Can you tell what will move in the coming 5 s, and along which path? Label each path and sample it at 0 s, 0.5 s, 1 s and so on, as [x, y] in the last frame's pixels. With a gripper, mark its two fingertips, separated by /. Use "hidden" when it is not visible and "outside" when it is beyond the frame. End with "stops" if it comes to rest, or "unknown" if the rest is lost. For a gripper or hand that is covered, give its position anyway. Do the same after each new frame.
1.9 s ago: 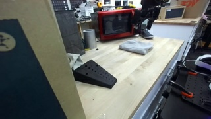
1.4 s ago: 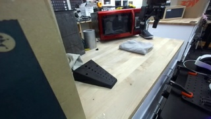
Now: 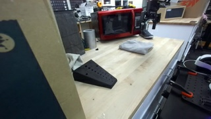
grey towel: [136, 47] [136, 47] [136, 47] [137, 47] [137, 47] [138, 47] [139, 45] [140, 44] [138, 45] [134, 44] [132, 48]
gripper: [153, 29]/[144, 29] [153, 31]/[143, 31] [153, 35]/[144, 36] [148, 39]/[139, 40] [145, 44]/[138, 46] [143, 45]/[140, 45] [146, 41]/[146, 41] [145, 37]/[145, 38] [135, 40]/[135, 40] [129, 41]/[129, 41] [134, 41]/[132, 40]

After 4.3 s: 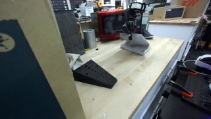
grey towel: [136, 44] [133, 44] [132, 53] [131, 62] stops
gripper: [131, 40]/[131, 40] [129, 42]/[129, 41] [140, 39]/[135, 37] [150, 29]/[141, 25] [150, 30]/[141, 27] [150, 30]/[141, 28] [150, 31]/[141, 28] [145, 34]/[136, 32] [138, 36]/[129, 34] [138, 38]/[129, 37] [134, 42]/[126, 42]

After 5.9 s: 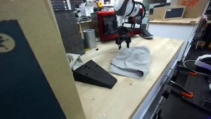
grey towel: [131, 62] [131, 61] [128, 57] [127, 54] stops
gripper: [128, 48]/[121, 49] [127, 49]/[123, 50] [125, 46]/[124, 47] [125, 42]/[125, 42] [127, 39]/[122, 39] [121, 37]/[113, 36] [125, 39]/[119, 37] [126, 37]/[123, 35] [126, 38]/[123, 37] [123, 40]/[120, 39] [123, 40]/[123, 40]

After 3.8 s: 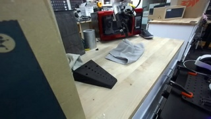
grey towel: [126, 52] [126, 52] [126, 52] [126, 52] [126, 52] [126, 52] [126, 52] [126, 52] [130, 51] [137, 48] [142, 47]
gripper: [127, 37]/[123, 35] [124, 40]/[121, 38] [123, 40]/[121, 40] [122, 40]/[121, 40] [120, 42]/[119, 43] [122, 45]/[121, 45] [122, 44]/[122, 44] [126, 41]/[126, 41] [143, 36]/[143, 35] [163, 27]/[163, 27] [169, 24]/[174, 19]

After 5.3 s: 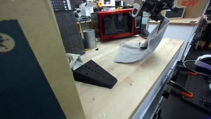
grey towel: [142, 47] [146, 49] [146, 54] [146, 54] [146, 54] [146, 54] [146, 54] [146, 53] [144, 53] [141, 52] [138, 52]
gripper: [168, 21]/[177, 12] [166, 20]/[178, 12] [153, 23]/[161, 17] [135, 28]/[136, 25] [126, 38]/[123, 38] [126, 45]/[122, 46] [127, 47]/[125, 48] [126, 48]/[125, 48] [125, 48]/[125, 48] [122, 47]/[121, 47] [115, 44]/[115, 44]

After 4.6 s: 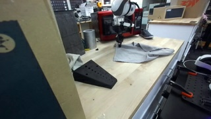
grey towel: [140, 52] [137, 52] [135, 51] [133, 51] [133, 51] [133, 51] [133, 51] [133, 51] [133, 51] [134, 51] [135, 50]
gripper: [120, 47]/[120, 47] [115, 43]/[114, 44] [119, 38]/[115, 39] [128, 39]/[122, 37] [133, 41]/[127, 39] [133, 41]/[127, 39] [134, 42]/[128, 41] [138, 44]/[131, 45] [144, 43]/[139, 46] [145, 46]/[143, 47] [149, 43]/[148, 44]

